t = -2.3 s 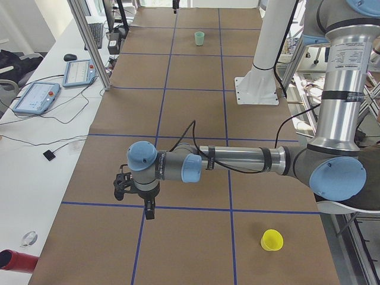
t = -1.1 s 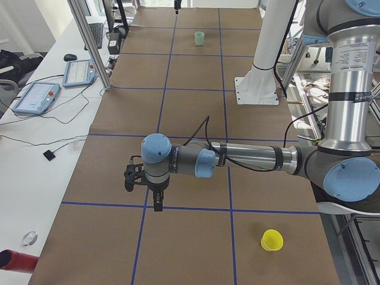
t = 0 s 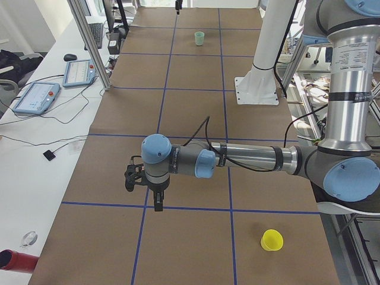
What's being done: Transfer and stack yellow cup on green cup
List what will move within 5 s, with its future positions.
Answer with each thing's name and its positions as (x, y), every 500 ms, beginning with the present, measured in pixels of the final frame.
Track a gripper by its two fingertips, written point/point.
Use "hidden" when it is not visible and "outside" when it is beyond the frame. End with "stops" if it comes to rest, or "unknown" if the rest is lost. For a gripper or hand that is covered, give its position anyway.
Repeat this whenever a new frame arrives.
robot's left gripper: (160, 207)/(160, 186) (162, 209)/(163, 187) (168, 210)/(169, 188) (182, 203)/(175, 184) (192, 200)/(178, 186) (206, 210)/(188, 201) (224, 223)/(204, 220) (246, 218)/(226, 223) (259, 215)/(241, 222) (266, 224)/(248, 231) (269, 234)/(251, 242)
robot's right gripper: (178, 17)/(181, 12) (178, 17)/(180, 12) (178, 17)/(181, 12) (179, 17)/(181, 12) (179, 18)/(181, 13) (179, 22)/(181, 17) (180, 26)/(181, 21) (182, 29)/(182, 24) stops

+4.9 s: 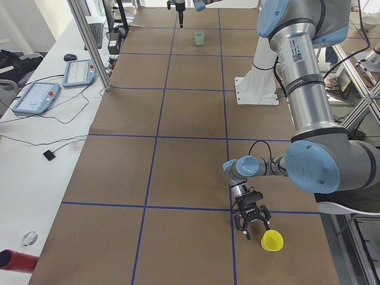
yellow cup: (272, 240) (273, 242) (274, 243) (275, 244) (276, 245) (275, 252) (270, 270) (227, 255) (170, 229) (138, 188) (130, 149)
robot's left gripper: (268, 233)/(250, 240) (274, 234)/(256, 242) (281, 234)/(263, 243) (282, 238)/(264, 246) (283, 245)/(266, 253) (285, 254)/(270, 260) (284, 277)/(267, 281) (248, 274)/(231, 274) (181, 242)/(168, 238) (134, 190)/(126, 183) (127, 134)/(126, 125)
robot's right gripper: (182, 30)/(182, 25) (182, 29)/(182, 24) (182, 29)/(181, 24) (182, 29)/(181, 24) (182, 29)/(182, 24) (182, 29)/(182, 24) (182, 29)/(182, 24) (182, 29)/(182, 24) (181, 29)/(181, 24) (178, 31)/(178, 26) (171, 36)/(172, 32)

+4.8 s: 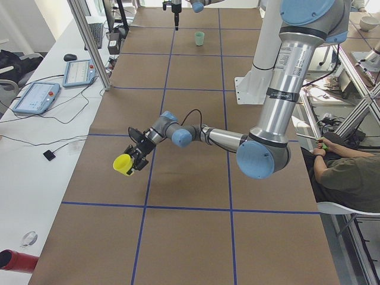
yellow cup: (123, 164) (136, 133) (149, 101) (162, 69) (167, 68) (172, 68) (175, 67) stops
robot's left gripper: (124, 156)/(120, 148) (138, 115)/(140, 106) (153, 87)/(159, 80) (160, 76)/(167, 69) (163, 73)/(170, 67) (169, 72)/(177, 67) (172, 72)/(180, 69) stops
robot's right gripper: (175, 34)/(175, 29) (165, 40)/(167, 35) (160, 43)/(162, 39) (161, 50)/(164, 46) (166, 56)/(168, 53) (168, 58)/(170, 55) (172, 61)/(173, 57) (176, 63)/(177, 60) (179, 64)/(179, 61) stops

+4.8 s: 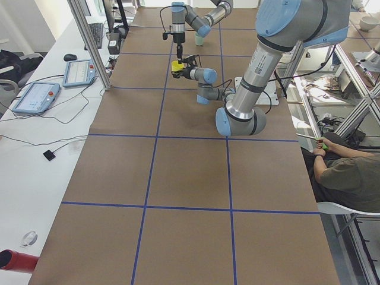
yellow cup: (178, 68) (179, 68) (179, 67) (179, 67) (180, 67) (180, 54) (181, 41) (183, 29) (191, 28) (199, 27) (199, 30)
robot's left gripper: (172, 72)/(180, 69) (174, 73)/(181, 69) (174, 72)/(181, 69) (175, 72)/(182, 68) (175, 70)/(184, 65) (174, 70)/(184, 65) (174, 70)/(183, 65) (172, 69)/(181, 64) (156, 82)/(164, 75) (144, 92)/(150, 82) (143, 95)/(148, 84)
robot's right gripper: (180, 65)/(180, 63) (179, 65)/(180, 63) (179, 65)/(179, 63) (179, 64)/(179, 64) (179, 64)/(179, 64) (179, 56)/(179, 56) (177, 42)/(177, 41) (185, 27)/(185, 27) (196, 24)/(196, 24) (200, 24)/(200, 24) (200, 25)/(200, 25)

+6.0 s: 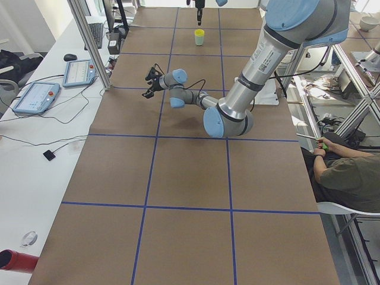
robot's left gripper: (143, 95)/(148, 84) (138, 104)/(143, 93) (123, 127)/(127, 113) (123, 171)/(129, 154) (128, 192)/(135, 173) (139, 209)/(146, 188) (155, 206)/(161, 185) (157, 196)/(164, 176) (155, 195)/(163, 175) (156, 192)/(165, 173) (160, 191)/(168, 171)
robot's right gripper: (199, 27)/(199, 27) (194, 25)/(195, 21) (180, 18)/(182, 14) (175, 16)/(176, 12) (174, 14)/(175, 9) (175, 14)/(177, 9) (178, 14)/(179, 9) (178, 13)/(179, 8) (179, 10)/(180, 6) (180, 11)/(182, 7) (182, 12)/(183, 8)

